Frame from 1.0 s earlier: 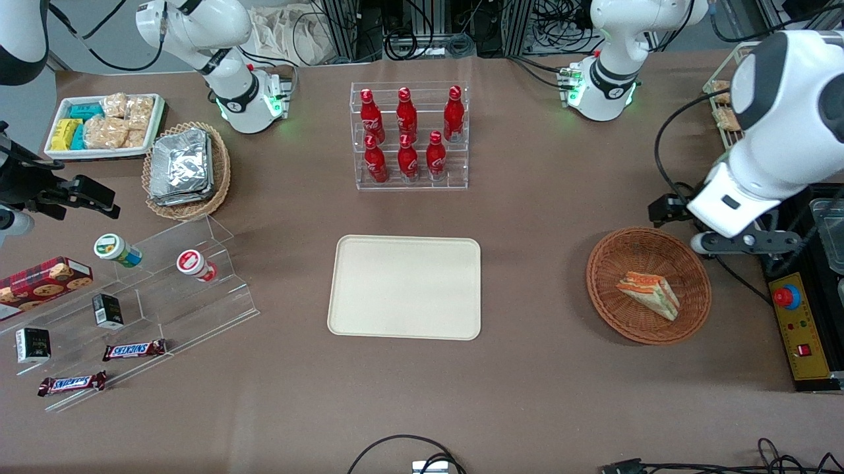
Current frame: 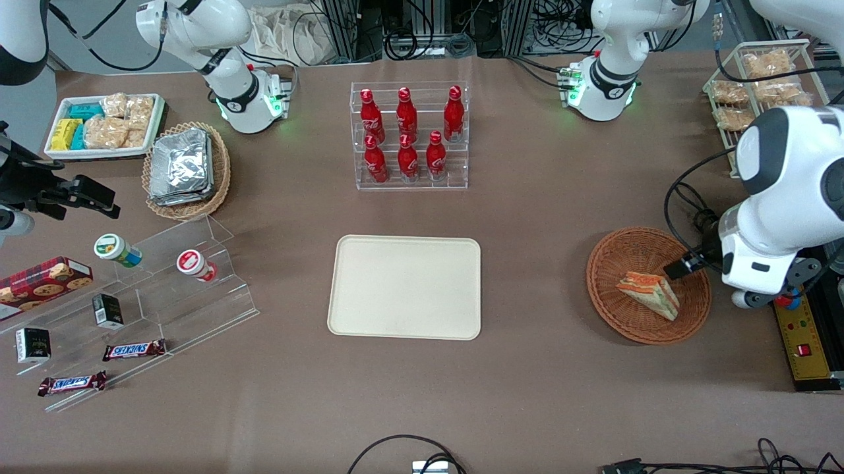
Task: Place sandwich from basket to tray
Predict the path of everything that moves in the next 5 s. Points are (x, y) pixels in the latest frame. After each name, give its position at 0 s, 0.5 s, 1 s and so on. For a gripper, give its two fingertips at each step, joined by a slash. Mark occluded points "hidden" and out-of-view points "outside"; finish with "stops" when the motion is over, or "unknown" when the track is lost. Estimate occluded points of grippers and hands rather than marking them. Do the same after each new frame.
triangular wrapped sandwich: (649, 294) (649, 294) (649, 294) (649, 294) (649, 294) (652, 292) (662, 287) (656, 273) (531, 250) hidden (451, 282)
gripper: (671, 270)/(710, 248) (656, 285)/(678, 252) (656, 295)/(672, 260) (648, 306)/(661, 271) (651, 308)/(662, 274) (650, 303)/(659, 279) (666, 291)/(674, 280) (660, 273)/(669, 268) (521, 243)/(531, 242) (459, 272)/(466, 272) (448, 277)/(459, 277)

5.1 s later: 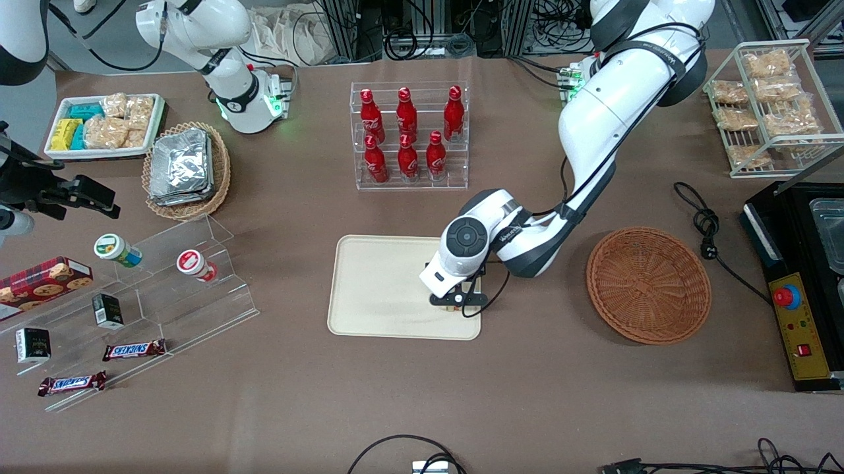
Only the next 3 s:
gripper: (446, 278)/(461, 277) (446, 276)/(482, 275) (473, 238)/(513, 236) (554, 219)/(598, 219) (655, 227)/(705, 226) (689, 224)/(740, 224) (707, 228)/(759, 228)

